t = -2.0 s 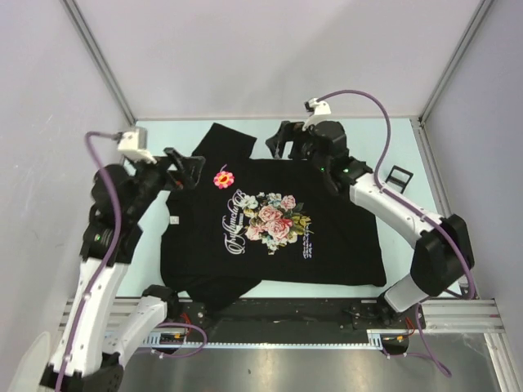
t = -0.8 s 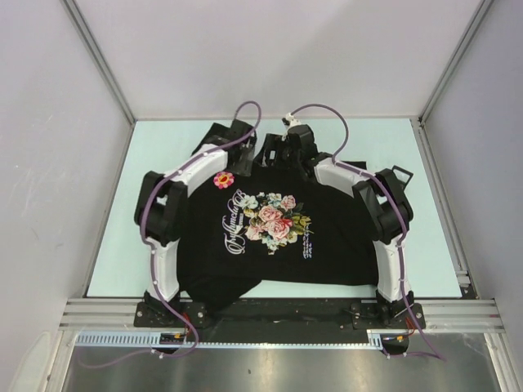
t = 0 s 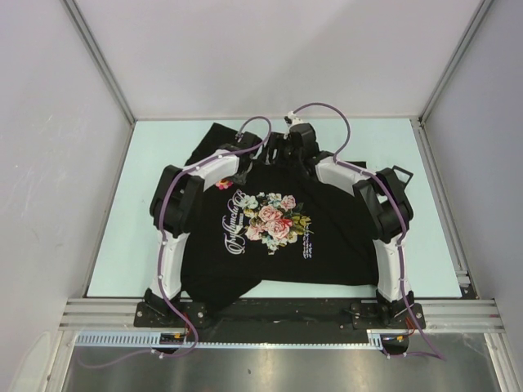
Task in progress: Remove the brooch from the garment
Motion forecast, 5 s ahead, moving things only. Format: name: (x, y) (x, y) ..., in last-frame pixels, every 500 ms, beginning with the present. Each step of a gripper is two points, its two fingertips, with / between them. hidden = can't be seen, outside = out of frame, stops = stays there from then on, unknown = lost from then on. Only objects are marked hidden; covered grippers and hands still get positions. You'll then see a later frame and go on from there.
pink flower brooch: (224, 180) (223, 181) (224, 183) (225, 182) (226, 183) (227, 183) (228, 182) (230, 181) (230, 181) (232, 178) (234, 178)
robot's left gripper: (224, 179)/(233, 182) (228, 178)/(228, 178) (231, 179)/(231, 179) (214, 180)/(223, 180) (211, 179)/(216, 176) (215, 185)/(224, 179) (221, 181)/(223, 179) (225, 178)/(225, 178) (225, 179)/(225, 179) (228, 171)/(228, 171) (235, 169)/(235, 169)
robot's right gripper: (259, 158)/(273, 160) (254, 160)/(268, 162) (246, 167)/(255, 169) (235, 168)/(245, 170) (225, 178)/(236, 178) (231, 182)/(239, 180) (234, 179)/(237, 179) (230, 179)/(231, 179) (227, 178)/(228, 178) (234, 179)/(236, 180) (243, 178)/(250, 177)

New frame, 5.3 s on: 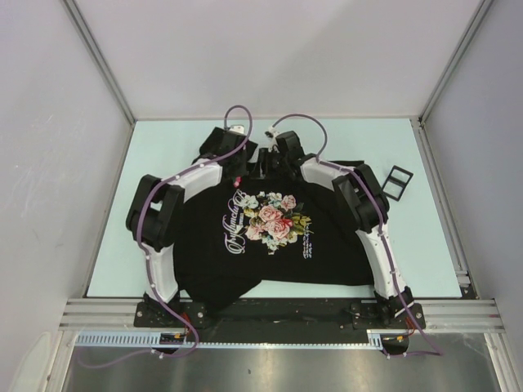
robot's left gripper: (240, 170)/(240, 170) (242, 174)/(251, 175) (233, 168)/(251, 168) (224, 174)/(234, 171) (222, 189)/(223, 188) (223, 188)/(223, 187) (223, 187)/(223, 187) (218, 186)/(227, 177) (218, 182)/(225, 175) (221, 179)/(221, 179) (224, 179)/(224, 179)
robot's right gripper: (253, 176)/(259, 176) (259, 171)/(266, 171) (247, 170)/(259, 170) (237, 164)/(248, 164) (235, 170)/(243, 169) (241, 177)/(245, 176) (235, 182)/(238, 182) (236, 185)/(237, 185) (235, 184)/(237, 184) (235, 181)/(237, 181) (233, 179)/(235, 178)

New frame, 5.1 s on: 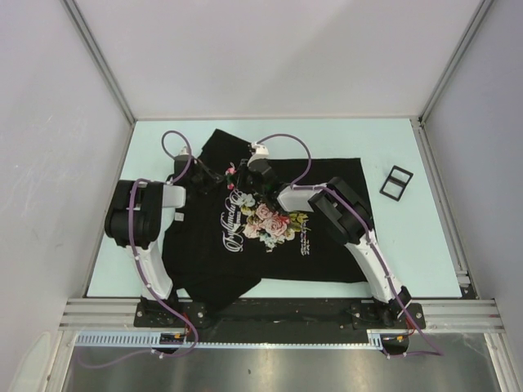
robot's right gripper: (232, 178)/(234, 178) (234, 178)/(236, 178) (235, 178)/(250, 178) (228, 175)/(241, 172) (230, 181)/(241, 177) (233, 179)/(236, 178) (235, 179)/(235, 179) (233, 176)/(243, 176) (230, 176)/(241, 175) stops

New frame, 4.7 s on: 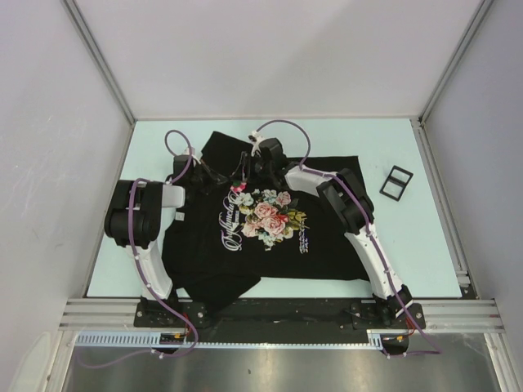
robot's left gripper: (226, 179)/(226, 179) (227, 180)/(227, 180) (227, 180)/(227, 180) (227, 180)/(227, 180) (227, 180)/(227, 180) (224, 184)/(231, 178) (226, 182)/(233, 175) stops

